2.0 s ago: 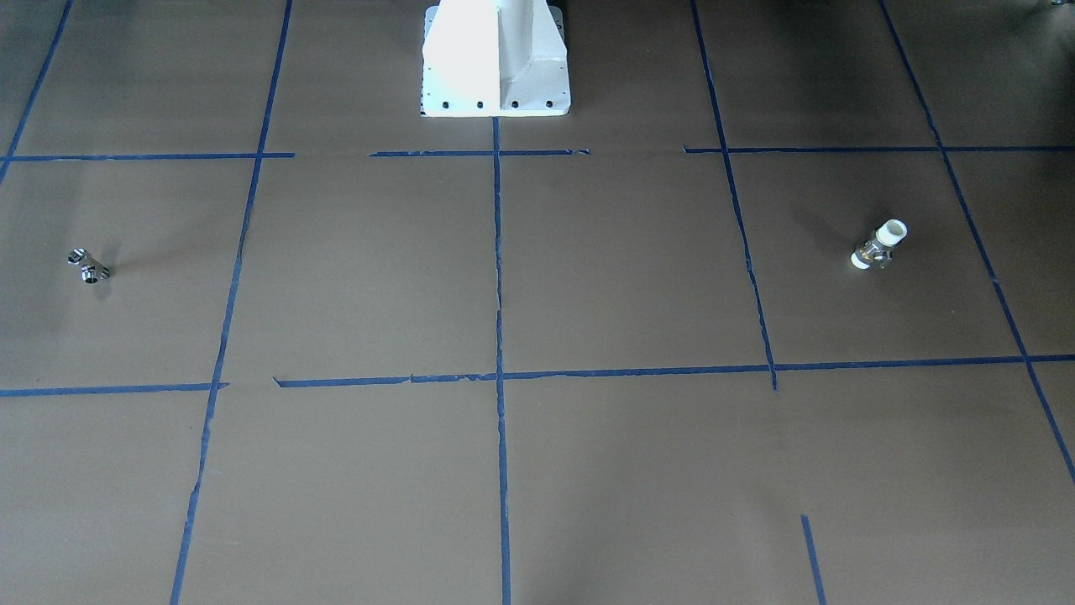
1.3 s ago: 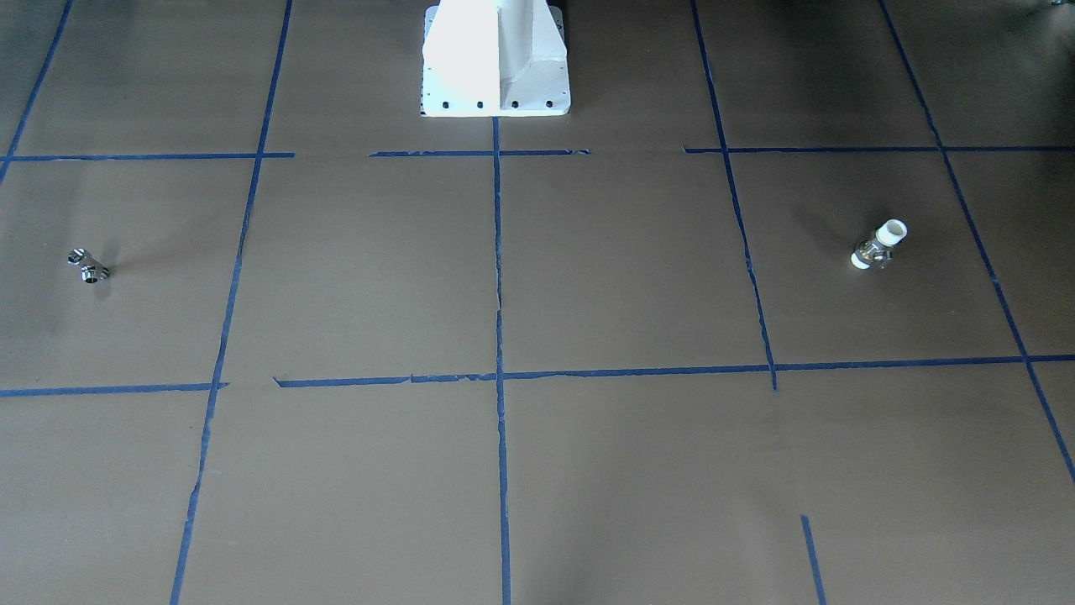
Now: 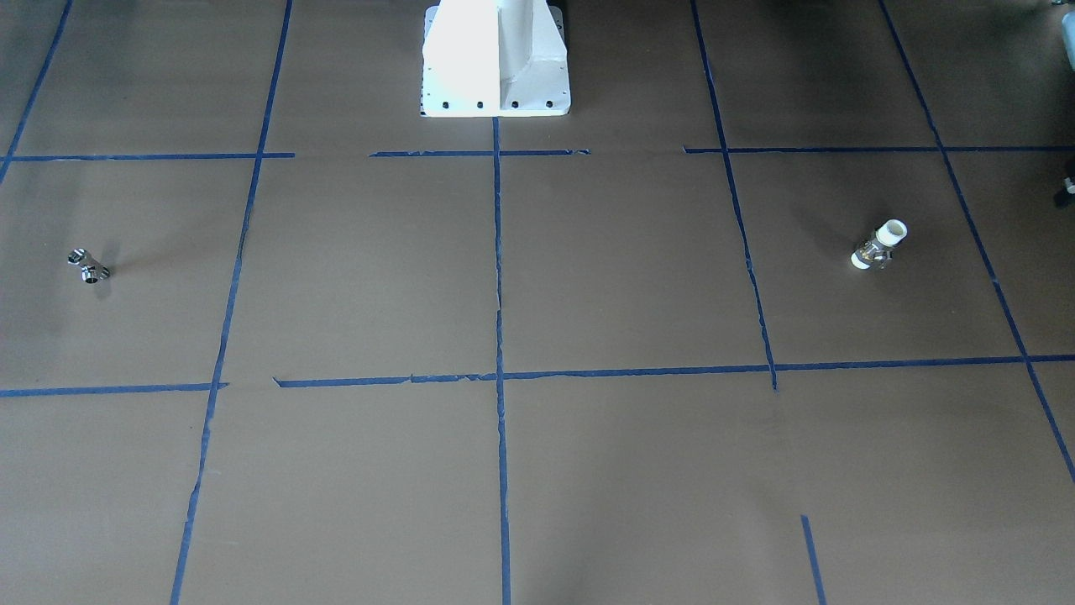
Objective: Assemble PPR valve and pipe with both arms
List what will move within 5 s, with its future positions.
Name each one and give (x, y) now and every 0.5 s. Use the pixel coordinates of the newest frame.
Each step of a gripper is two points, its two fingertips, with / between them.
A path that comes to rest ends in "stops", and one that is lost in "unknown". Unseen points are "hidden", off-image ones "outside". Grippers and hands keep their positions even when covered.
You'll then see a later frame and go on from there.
white PPR valve with metal body: (878, 245) (878, 245) (878, 245) (878, 245) (878, 245) (878, 245) (858, 248) (838, 250) (715, 256) (592, 262) (509, 264)
robot's left gripper: outside/(1055, 206) (1011, 232)/(953, 223) (951, 238)/(895, 233) (920, 238)/(865, 235) (911, 239)/(857, 235) (893, 240)/(857, 238) (885, 239)/(859, 237) (849, 248)/(822, 243) (741, 266)/(711, 259) (593, 259)/(563, 255) (514, 259)/(485, 256)

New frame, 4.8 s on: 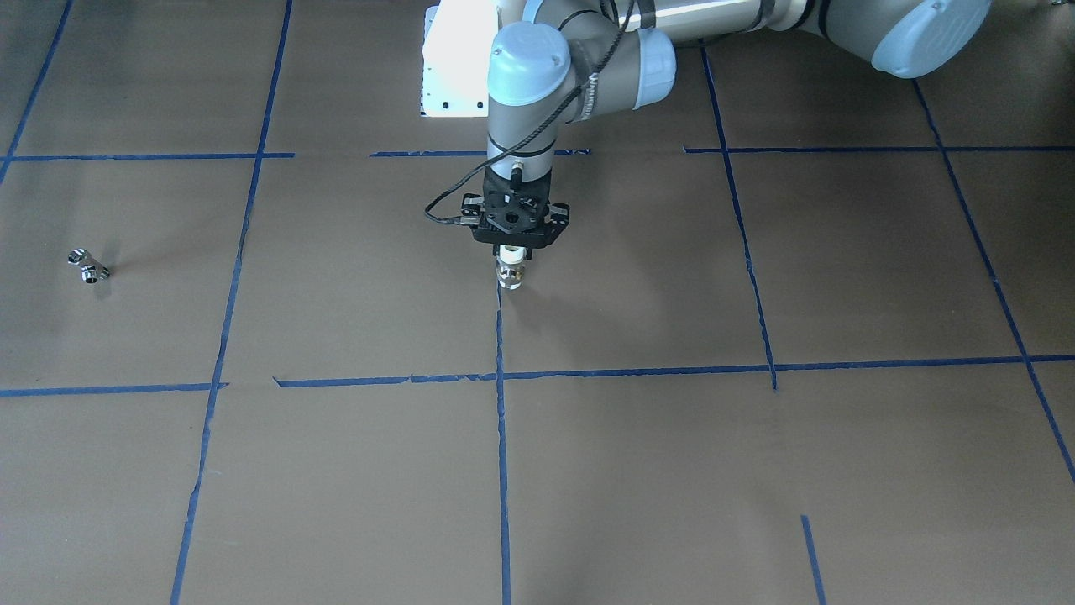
robot's left gripper: (525, 261)/(496, 258) (510, 257)/(482, 254) (517, 257)/(477, 252) (541, 250)/(478, 242) (698, 266)/(631, 253) (986, 284)/(912, 268) outside outside stops
robot's right gripper: outside outside outside outside outside outside outside (54, 230)/outside (103, 252)/(42, 265) (123, 257)/(72, 271) (121, 257)/(72, 272)

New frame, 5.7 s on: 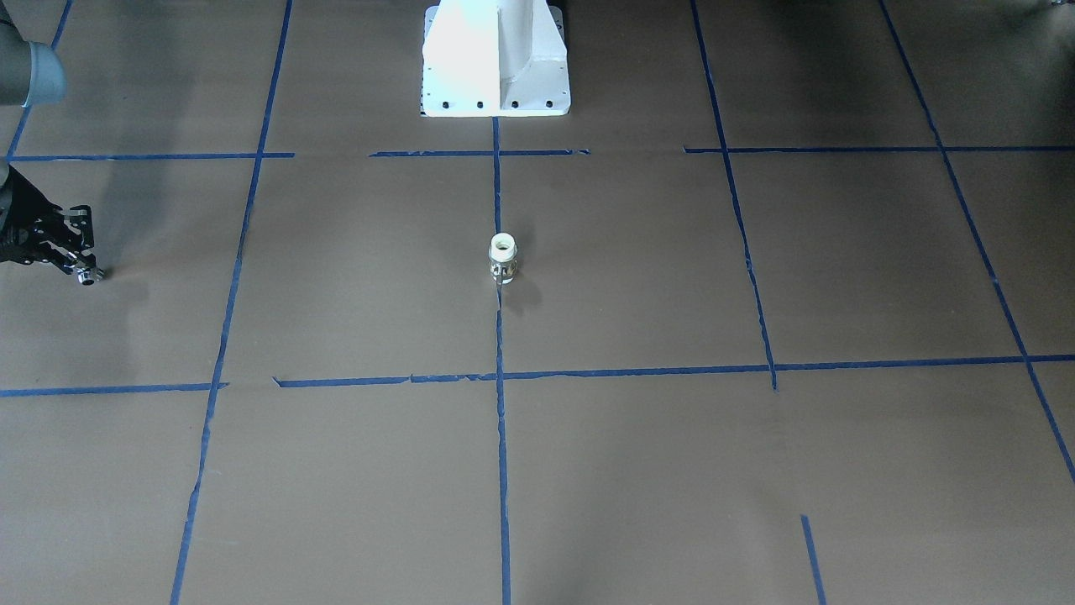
small chrome pipe fitting: (86, 267) (143, 276) (201, 284) (304, 260) (408, 233) (470, 230) (510, 229) stops
robot's right gripper: (102, 268)/(83, 274) (108, 279)/(89, 286) (191, 296)/(170, 303) (309, 263)/(288, 271) (438, 216)/(419, 226) (513, 212)/(495, 221) (526, 229)/(508, 237) (522, 226)/(504, 234) (524, 222)/(506, 230) (523, 226)/(505, 234) (520, 231)/(503, 238)

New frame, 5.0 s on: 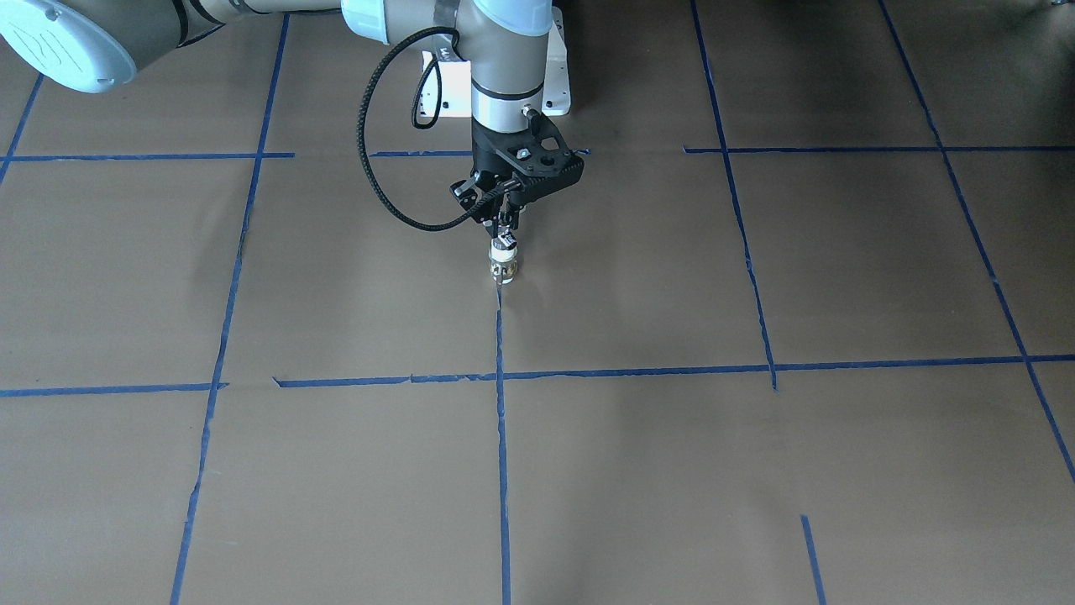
robot's right gripper: (520, 231)/(503, 238) (521, 229)/(504, 237) (519, 230)/(502, 237) (521, 227)/(504, 235) (519, 229)/(502, 236) (519, 229)/(502, 237) (520, 230)/(503, 237) (523, 232)/(504, 240) (528, 232)/(501, 244) (542, 220)/(486, 245) (485, 260)/(416, 290)

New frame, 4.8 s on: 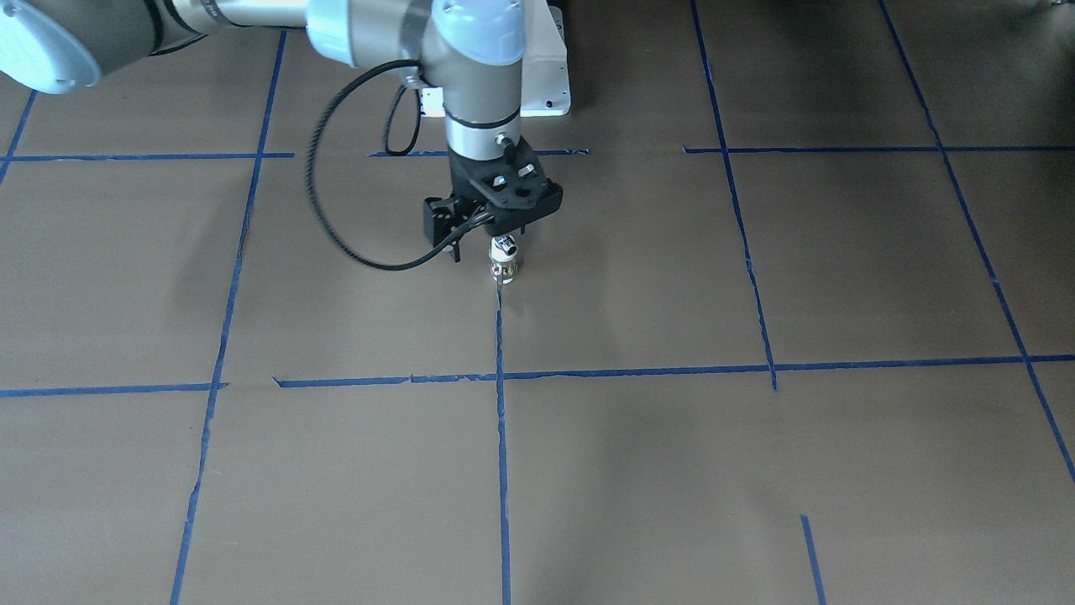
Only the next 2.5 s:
robot's right gripper: (521, 238)/(456, 266) (355, 324)/(277, 360) (94, 381)/(7, 419) outside outside outside

